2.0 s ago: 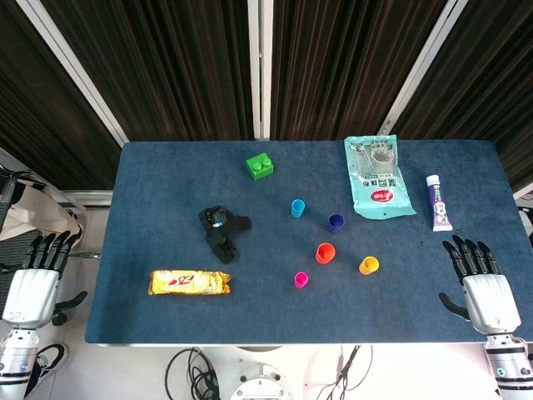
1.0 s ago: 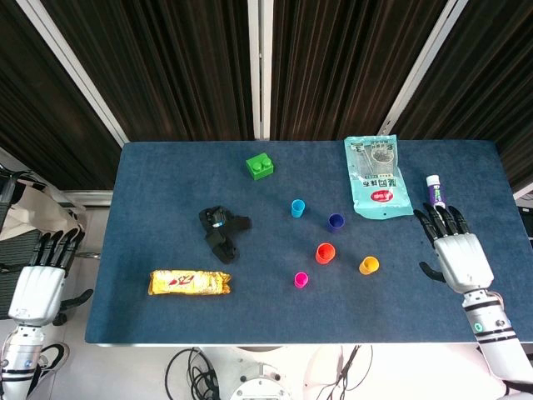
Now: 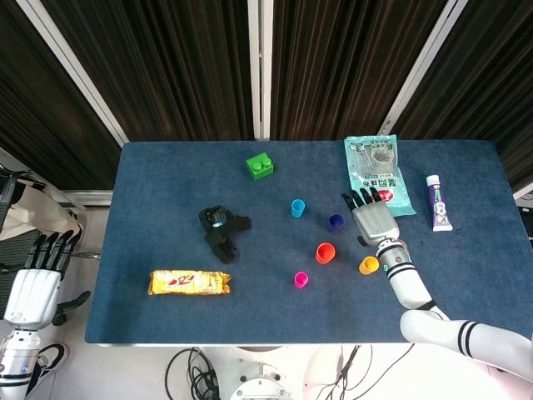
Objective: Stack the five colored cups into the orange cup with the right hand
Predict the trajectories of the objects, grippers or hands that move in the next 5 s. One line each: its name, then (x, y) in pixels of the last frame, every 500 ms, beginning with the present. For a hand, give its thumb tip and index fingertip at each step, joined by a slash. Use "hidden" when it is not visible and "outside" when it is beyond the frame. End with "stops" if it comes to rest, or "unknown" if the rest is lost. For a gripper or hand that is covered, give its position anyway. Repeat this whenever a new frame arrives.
purple cup: (336, 223) (336, 223) (336, 223) (336, 223) (334, 223) (324, 226) (331, 239) (330, 247) (326, 252) stops
right robot hand: (359, 238)/(342, 195) (346, 237)/(333, 201) (340, 234)/(329, 205) (337, 232)/(328, 209) (335, 232)/(327, 211) (326, 235)/(320, 214) (334, 249)/(324, 229) (333, 257)/(322, 237) (329, 260)/(311, 229) (363, 260)/(345, 223) (386, 277)/(370, 241)

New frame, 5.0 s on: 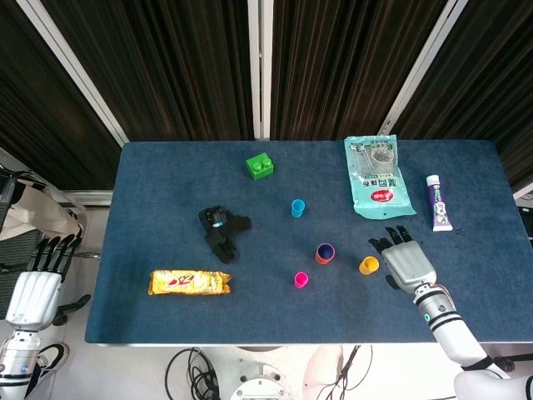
yellow cup: (369, 266) (369, 266) (369, 266) (369, 266) (360, 252) (336, 250) (328, 251) (326, 252) (326, 252) (326, 252) hidden
left robot hand: (90, 296)/(80, 238) (89, 296)/(79, 240) (87, 298)/(77, 240) (86, 298)/(76, 241) (86, 298)/(75, 241) (84, 297)/(73, 240) (82, 297)/(71, 239) (82, 297)/(70, 239) (80, 298)/(67, 241) (82, 299)/(70, 242) (78, 301)/(66, 244)
right robot hand: (386, 277)/(370, 241) (379, 277)/(366, 246) (372, 276)/(363, 252) (371, 274)/(365, 255) (364, 261)/(358, 241) (341, 259)/(334, 239) (333, 260)/(324, 240) (330, 246)/(311, 203) (317, 215)/(301, 176) (303, 217)/(292, 185) (300, 217)/(291, 195)

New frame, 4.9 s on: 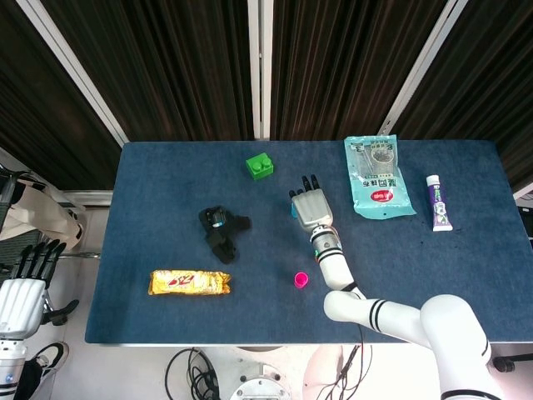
light blue cup: (297, 208) (298, 208) (301, 207) (311, 214) (331, 237) (330, 246) (327, 250) hidden (326, 251) stops
left robot hand: (78, 301)/(66, 243) (78, 302)/(65, 245) (79, 303)/(67, 245) (84, 303)/(75, 246) (87, 303)/(80, 246) (86, 303)/(77, 246) (84, 303)/(74, 246) (85, 303)/(75, 246) (83, 304)/(72, 246) (80, 304)/(69, 247) (79, 304)/(67, 247)
right robot hand: (300, 217)/(291, 194) (299, 217)/(292, 197) (303, 216)/(297, 196) (315, 223)/(308, 203) (335, 244)/(326, 224) (334, 254)/(323, 233) (333, 258)/(321, 236) (320, 261)/(300, 233) (308, 277)/(286, 249) (303, 287)/(284, 264) (302, 288)/(286, 268)

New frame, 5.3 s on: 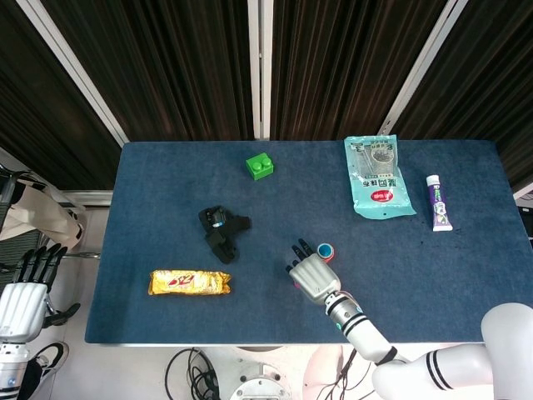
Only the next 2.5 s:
pink cup: (301, 280) hidden hidden (323, 247) (327, 249) (326, 251)
right robot hand: (302, 288)/(287, 269) (302, 286)/(288, 268) (314, 268)/(303, 249) (325, 255)/(317, 235) (329, 258)/(318, 234) (329, 260)/(315, 232)

